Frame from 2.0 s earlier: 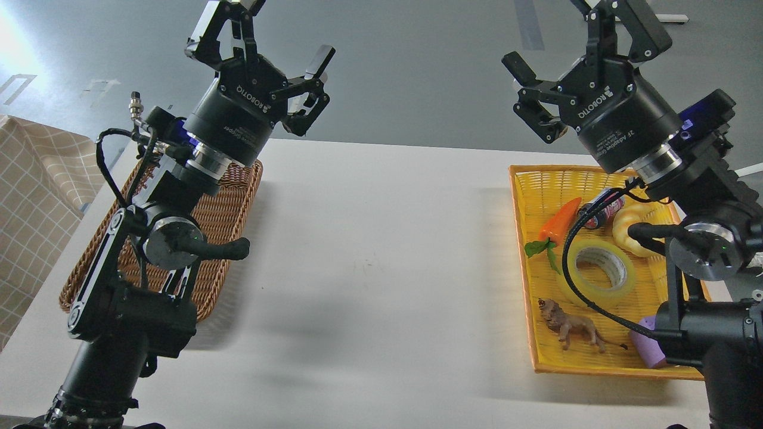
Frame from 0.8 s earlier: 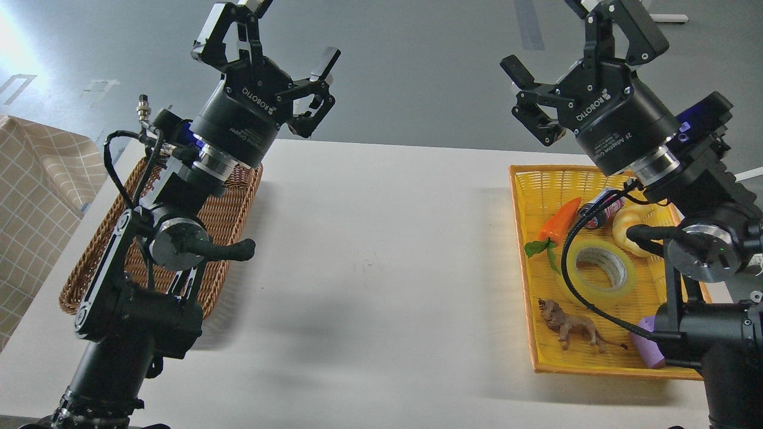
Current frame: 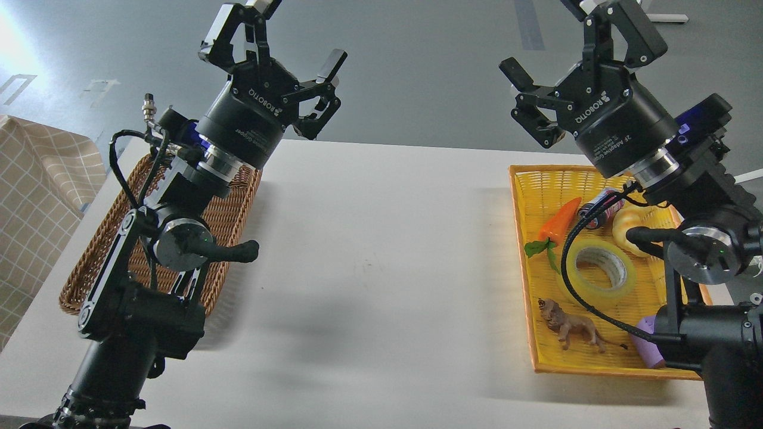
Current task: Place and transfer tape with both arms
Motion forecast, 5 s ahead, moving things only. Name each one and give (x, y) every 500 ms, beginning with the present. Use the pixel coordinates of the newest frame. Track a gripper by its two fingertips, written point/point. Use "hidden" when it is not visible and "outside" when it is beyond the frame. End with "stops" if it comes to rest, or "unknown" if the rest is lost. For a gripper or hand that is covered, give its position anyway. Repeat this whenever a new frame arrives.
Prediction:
robot's left gripper: outside/(337, 47) outside/(337, 48) outside/(336, 48) outside/(337, 50) outside/(334, 48) outside/(335, 47) outside/(347, 51) outside/(350, 51) outside/(354, 50) stops
robot's right gripper: outside/(508, 56) outside/(508, 57) outside/(507, 59) outside/(507, 58) outside/(516, 52) (653, 25)/(634, 82) outside outside outside outside outside

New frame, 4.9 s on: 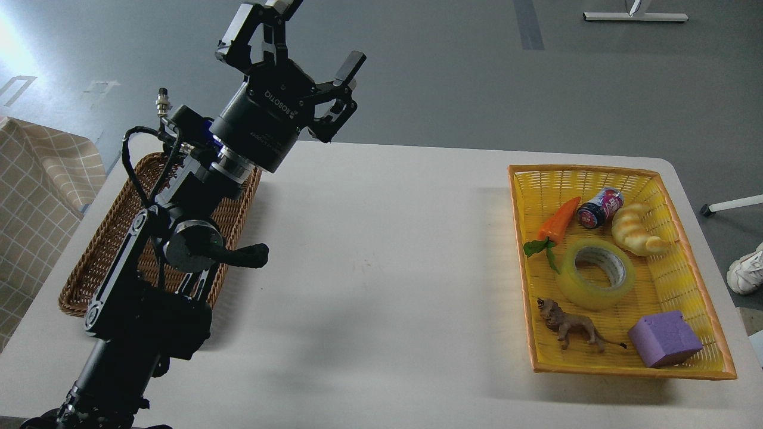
yellow tape roll: (596, 273) (596, 273) (596, 273) (596, 273) (596, 273) (596, 273) (596, 273) (593, 273) (592, 272) (591, 267) (604, 184)
robot's left gripper: outside/(356, 51) outside/(357, 54) outside/(355, 58) (314, 10)/(364, 69) (314, 12)/(364, 71) (315, 13)/(364, 72) (316, 16)/(365, 74) stops
robot's right gripper: outside (660, 217)/(712, 222) (626, 245)/(667, 258) (609, 253)/(651, 262) (606, 251)/(642, 258) (605, 256)/(640, 262) (601, 264)/(630, 269) (605, 264)/(625, 267) (613, 268)/(624, 270) (618, 264)/(621, 264) (638, 181)/(641, 182)

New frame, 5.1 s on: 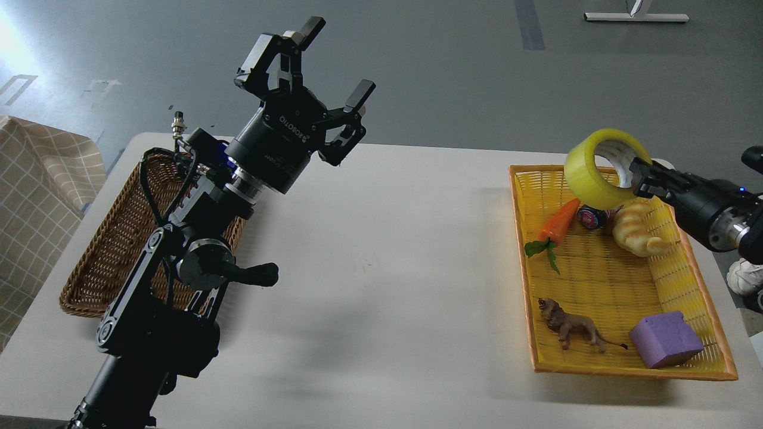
yellow tape roll: (607, 168) (463, 128) (429, 173) (396, 219) (373, 256) (378, 264) stops
robot's left gripper: (319, 20)/(366, 78) (323, 20)/(370, 78) (321, 13)/(369, 72) (320, 10)/(370, 69) (318, 5)/(369, 66) (318, 4)/(369, 65) (316, 4)/(367, 65) (301, 20)/(345, 78) (292, 35)/(340, 87) (329, 81)/(329, 116) (363, 152)/(333, 157)
robot's right gripper: (636, 158)/(639, 158) (482, 117)/(486, 116) (393, 180)/(396, 179) (381, 227)/(384, 226) (390, 240)/(393, 239) (381, 248)/(416, 235) (387, 172)/(434, 164) (459, 77)/(476, 115) (615, 36)/(562, 92) (632, 39)/(576, 94) (629, 27)/(572, 84)

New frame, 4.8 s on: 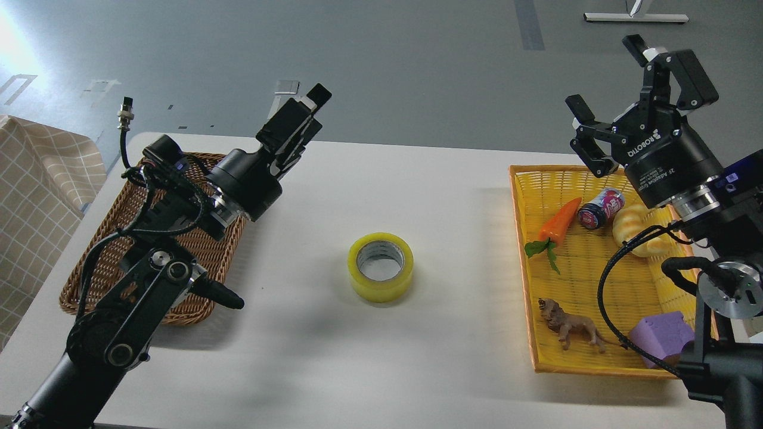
yellow tape roll: (380, 267) (380, 267) (380, 267) (380, 267) (380, 267) (380, 267) (381, 264) (382, 251) (379, 226) (292, 165) (228, 177)
robot's left gripper: (331, 100)/(321, 127) (381, 208)/(345, 204) (370, 237)/(328, 230) (369, 236)/(328, 231) (385, 241)/(344, 236) (374, 250)/(338, 243) (361, 254)/(342, 250) (354, 244)/(345, 242) (366, 215)/(357, 211) (293, 130)/(283, 125) (208, 172)/(198, 166)
robot's right gripper: (632, 35)/(575, 91) outside/(541, 55) outside/(526, 64) (572, 0)/(525, 65) (572, 6)/(526, 70) (574, 14)/(529, 76) (579, 17)/(533, 78) (578, 34)/(534, 92) stops

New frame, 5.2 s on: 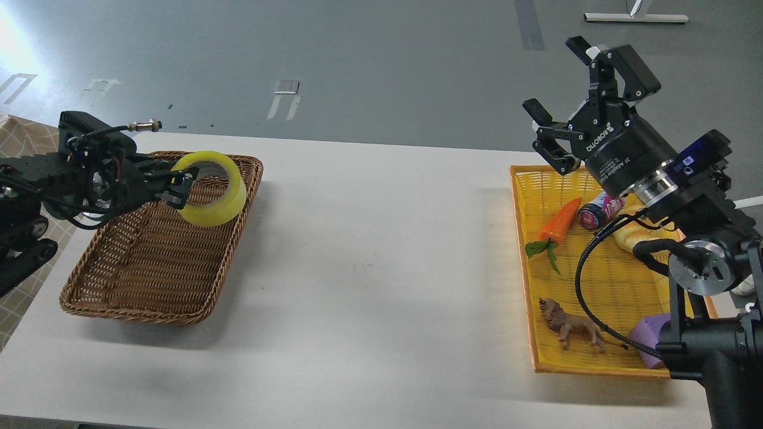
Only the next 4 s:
yellow tape roll: (209, 188) (177, 206) (166, 227) (170, 229) stops
robot's left gripper: (195, 173)/(185, 167) (163, 193)/(152, 188) (153, 213)/(140, 208) (163, 219)/(120, 207) (189, 101)/(157, 112) outside/(302, 30) (333, 4)/(377, 55) (332, 10)/(377, 60) (332, 11)/(376, 62)
robot's right gripper: (573, 38)/(530, 96) (568, 43)/(527, 101) (567, 48)/(526, 105) (566, 50)/(525, 107) (566, 51)/(526, 108) (569, 42)/(528, 100) (569, 34)/(525, 93) (561, 38)/(518, 97) (552, 42)/(511, 101)

